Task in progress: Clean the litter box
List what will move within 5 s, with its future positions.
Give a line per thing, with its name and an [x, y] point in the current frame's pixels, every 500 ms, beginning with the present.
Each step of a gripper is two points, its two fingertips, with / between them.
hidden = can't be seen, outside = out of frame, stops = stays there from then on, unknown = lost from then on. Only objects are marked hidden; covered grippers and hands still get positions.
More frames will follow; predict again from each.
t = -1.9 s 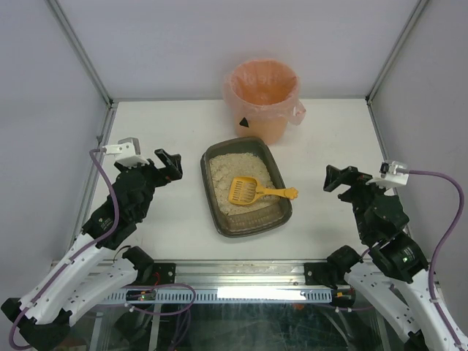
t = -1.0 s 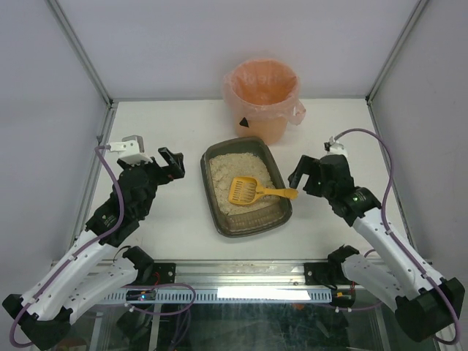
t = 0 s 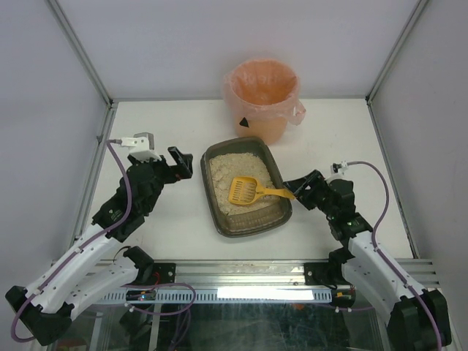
yellow slotted litter scoop: [254, 191] [255, 188] [257, 176] [257, 176] [257, 172] [256, 172] [256, 172] [256, 169] [256, 165] [262, 165] [264, 169]
robot's left gripper: [164, 158]/[191, 154] [168, 159]/[195, 157] [200, 147]/[222, 164] [249, 148]/[257, 171] [263, 156]/[268, 175] [265, 164]/[267, 167] [266, 162]/[268, 167] [255, 153]/[265, 173] [196, 163]/[217, 166] [189, 182]/[206, 179] [199, 184]/[212, 183]
robot's right gripper: [284, 183]/[291, 191] [284, 186]/[286, 189] [284, 161]/[285, 161] [279, 162]/[281, 162] [276, 157]/[278, 157] [273, 154]/[280, 153] [268, 155]/[273, 155] [271, 154]/[273, 154] [270, 150]/[273, 150] [263, 140]/[266, 140] [263, 153]/[266, 152]

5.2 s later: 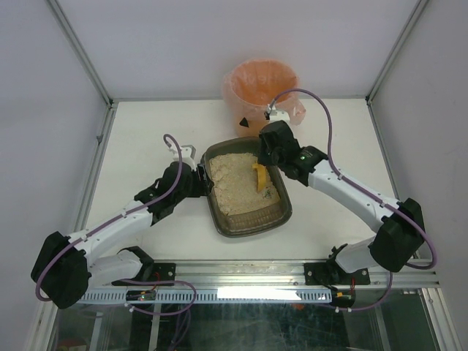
yellow slotted litter scoop: [262, 171] [253, 173] [245, 173] [236, 172] [236, 175] [238, 179] [241, 183] [246, 180] [252, 173] stops
robot's left gripper: [201, 183]/[213, 183] [205, 182]/[214, 182] [209, 182]/[214, 182] [209, 181]/[214, 182] [208, 181]/[213, 181] [202, 176]/[216, 176] [199, 171]/[216, 172] [197, 168]/[214, 169] [192, 162]/[211, 163] stops
robot's right gripper: [259, 153]/[262, 153] [256, 156]/[259, 157] [256, 164]/[258, 165] [244, 159]/[246, 160] [245, 159]/[247, 160] [250, 172]/[252, 174] [258, 177]/[259, 179] [267, 176]/[268, 178] [279, 172]/[279, 174] [285, 170]/[285, 171] [283, 170]/[283, 172]

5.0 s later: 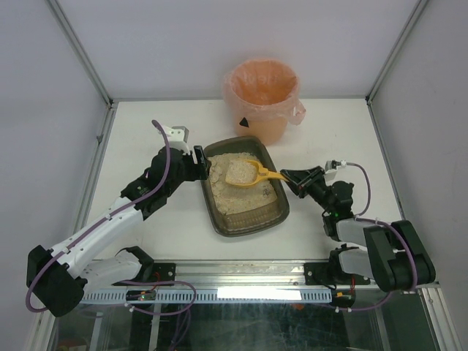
yellow slotted litter scoop: [252, 173] [251, 172] [252, 170] [253, 169] [258, 166] [262, 166] [253, 174] [244, 175] [237, 176] [235, 179] [236, 183]
robot's left gripper: [192, 162]/[210, 162] [193, 163]/[211, 163] [193, 163]/[211, 163] [193, 163]/[211, 164] [193, 163]/[211, 163] [198, 168]/[213, 168] [201, 173]/[213, 173] [205, 178]/[214, 178] [205, 179]/[212, 179] [204, 178]/[211, 178] [201, 178]/[214, 178]
robot's right gripper: [282, 170]/[281, 172] [281, 168]/[281, 170] [283, 167]/[283, 168] [284, 166]/[283, 168] [285, 165]/[285, 167] [285, 157]/[287, 159] [267, 160]/[270, 160] [253, 161]/[256, 161] [246, 167]/[248, 169] [249, 171]/[251, 173] [251, 179]/[253, 180]

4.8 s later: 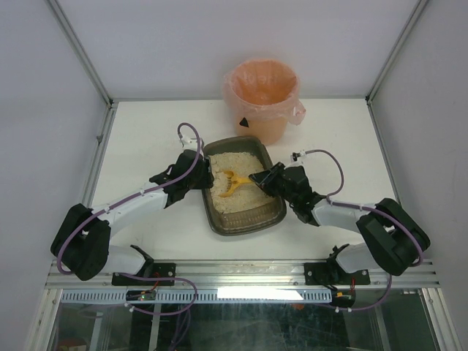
yellow slotted litter scoop: [235, 181] [237, 184] [240, 184] [244, 181] [253, 174] [257, 168] [255, 169] [254, 169] [257, 165] [257, 166] [265, 131]
beige litter clump: hidden hidden [223, 182] [228, 180] [236, 172] [241, 167] [243, 169] [243, 171] [250, 166] [251, 165] [259, 130]
robot's left gripper: [203, 178]/[213, 178] [199, 175]/[214, 175] [197, 174]/[214, 174] [196, 172]/[214, 172] [191, 163]/[210, 162] [188, 162]/[207, 161] [188, 162]/[207, 161] [188, 162]/[207, 161] [188, 163]/[207, 161] [188, 163]/[207, 161] [185, 161]/[205, 159]
robot's right gripper: [250, 176]/[251, 178] [253, 180]/[254, 181] [256, 179]/[257, 181] [267, 177]/[268, 179] [280, 176]/[280, 177] [288, 170]/[287, 171] [284, 170]/[284, 172] [285, 168]/[285, 169] [287, 166]/[287, 168] [287, 166]/[287, 167] [297, 131]/[297, 132]

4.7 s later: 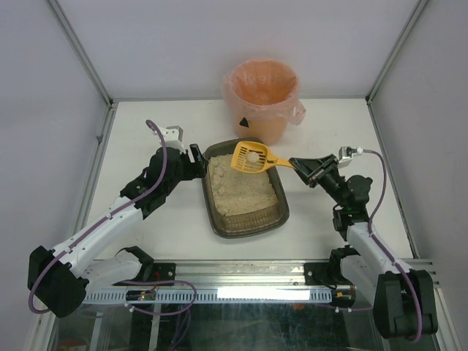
yellow slotted litter scoop: [260, 158] [269, 113] [279, 74] [287, 67] [282, 75] [267, 104] [257, 159] [256, 178] [248, 183] [241, 188] [239, 190]
beige litter clump: [253, 156] [263, 112] [271, 76] [272, 78] hidden hidden hidden hidden hidden hidden hidden
robot's left gripper: [187, 162]/[207, 161] [184, 160]/[204, 158] [185, 161]/[205, 159] [186, 162]/[206, 161] [189, 164]/[208, 163] [195, 169]/[212, 168] [201, 172]/[214, 172] [201, 178]/[213, 178] [204, 184]/[215, 184] [206, 188]/[215, 188] [206, 188]/[215, 188]
robot's right gripper: [291, 158]/[291, 159] [300, 108]/[300, 110] [308, 70]/[309, 71] [309, 61]/[312, 61] [315, 60]/[318, 60] [292, 98]/[295, 97] [265, 153]/[268, 153] [259, 164]/[262, 163] [251, 171]/[254, 171] [246, 179]/[248, 180] [252, 180]/[254, 181]

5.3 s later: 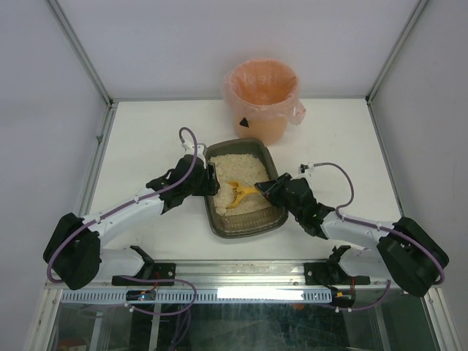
yellow slotted litter scoop: [240, 193] [240, 193] [253, 187] [256, 180] [256, 178] [257, 175] [263, 162] [254, 167] [243, 170] [236, 174] [234, 178]
robot's left gripper: [205, 185]/[218, 185] [196, 174]/[215, 173] [189, 168]/[210, 168] [189, 168]/[210, 167] [188, 167]/[209, 166] [189, 168]/[210, 167] [194, 170]/[210, 169] [200, 174]/[212, 173] [204, 182]/[213, 181] stops
robot's right gripper: [256, 185]/[258, 187] [264, 184]/[265, 186] [278, 181]/[279, 182] [285, 174]/[285, 176] [286, 171]/[286, 172] [289, 169]/[288, 170] [288, 154]/[289, 155] [266, 149]/[268, 149] [251, 152]/[254, 153] [243, 163]/[245, 164] [247, 167]/[248, 168]

